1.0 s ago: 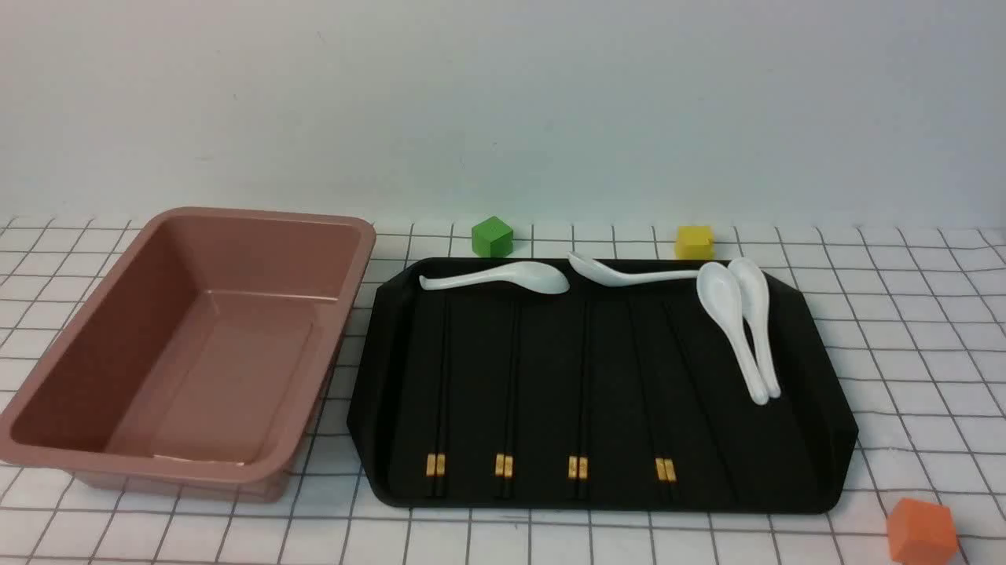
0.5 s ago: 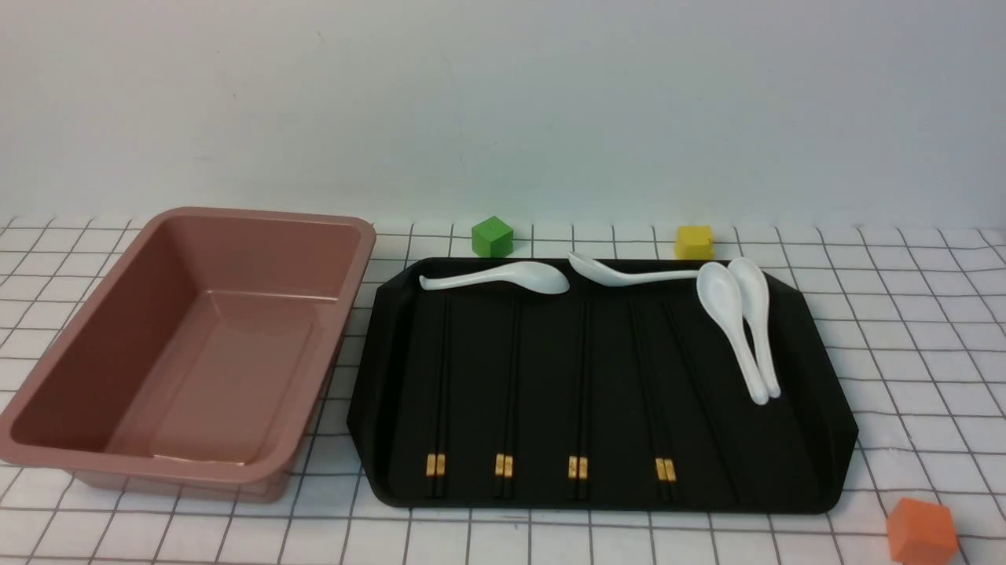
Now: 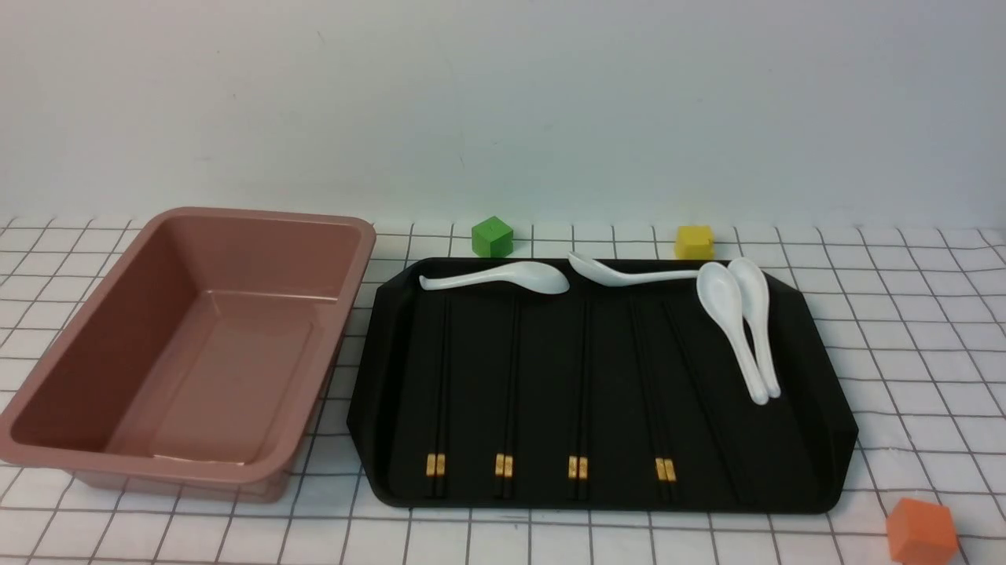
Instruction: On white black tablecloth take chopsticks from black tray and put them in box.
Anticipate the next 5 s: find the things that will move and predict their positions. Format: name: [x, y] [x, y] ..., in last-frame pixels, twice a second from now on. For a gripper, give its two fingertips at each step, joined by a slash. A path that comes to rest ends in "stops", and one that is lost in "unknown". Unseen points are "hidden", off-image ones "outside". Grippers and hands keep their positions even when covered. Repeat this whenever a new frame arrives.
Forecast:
pair of black chopsticks with gold bands: [440, 395] [440, 395] [440, 395] [440, 395] [440, 395] [440, 395] [440, 393] [440, 390] [328, 306] [164, 271] [176, 344]
robot's left gripper: outside outside outside/[58, 559] [41, 505]/[41, 505] [279, 532]/[279, 532] [405, 448]/[434, 447] [424, 445]/[459, 446] [435, 446]/[450, 446] [379, 309]/[397, 308] [125, 343]/[143, 339] [157, 391]/[174, 389]

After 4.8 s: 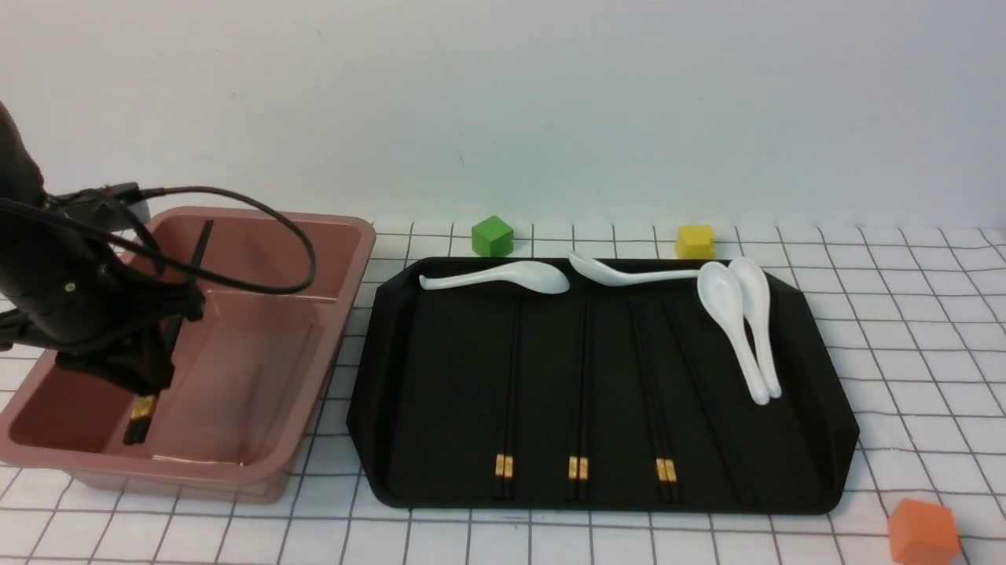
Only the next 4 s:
pair of black chopsticks with gold bands: [170, 334] [185, 360] [196, 380] stops
robot's left gripper: [151, 383]/[167, 381] [136, 382]/[167, 379] [92, 298]/[92, 298] [40, 437]/[40, 437] outside outside outside outside outside

